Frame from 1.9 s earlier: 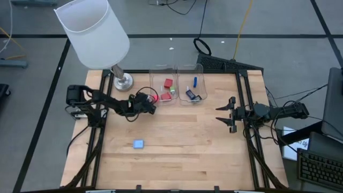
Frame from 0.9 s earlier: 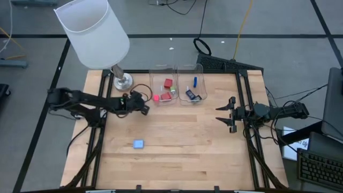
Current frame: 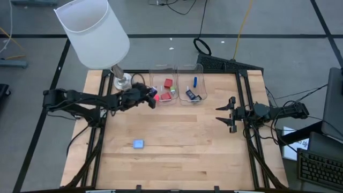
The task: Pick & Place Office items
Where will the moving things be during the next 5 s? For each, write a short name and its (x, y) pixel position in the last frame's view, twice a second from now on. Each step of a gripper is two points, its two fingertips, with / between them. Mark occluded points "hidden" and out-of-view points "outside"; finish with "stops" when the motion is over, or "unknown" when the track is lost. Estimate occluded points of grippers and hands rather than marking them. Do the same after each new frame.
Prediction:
small purple and white item: (153, 92) (159, 89) (159, 88) stops
light blue square box: (138, 144) (138, 144) (138, 144) (138, 144) (138, 144) (138, 144) (138, 144) (140, 145) (143, 146) (147, 142) (152, 133)
robot's left gripper: (153, 89)/(157, 91) (159, 88)/(163, 91) (158, 88)/(163, 91) (160, 89)/(165, 94) (167, 108)/(167, 114) (154, 139)/(153, 148) (141, 139)/(141, 148) (139, 141)/(139, 149) (141, 143)/(142, 151) (143, 140)/(146, 147) (154, 132)/(157, 139)

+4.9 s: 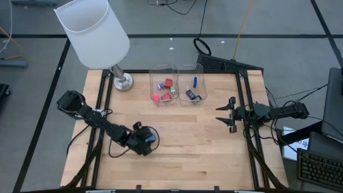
light blue square box: (151, 138) (158, 114) (161, 94) (161, 85) (161, 86) (162, 86) (160, 87) (157, 88) stops
robot's left gripper: (152, 134)/(154, 141) (162, 114)/(166, 121) (161, 88)/(166, 94) (161, 85)/(165, 89) (160, 86)/(165, 90) (160, 86)/(165, 90) (160, 86)/(165, 91) (163, 83)/(168, 87) (152, 78)/(156, 84) (124, 79)/(126, 87) (118, 86)/(120, 94)

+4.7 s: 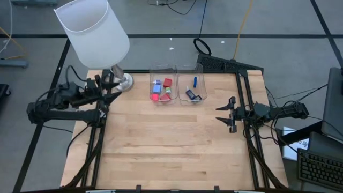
robot's left gripper: (121, 82)/(123, 90) (115, 86)/(117, 93) (118, 88)/(121, 95) (128, 92)/(131, 98) (131, 95)/(133, 101) (134, 105)/(134, 112) (134, 110)/(132, 117) (133, 112)/(132, 120) (134, 110)/(134, 117) stops

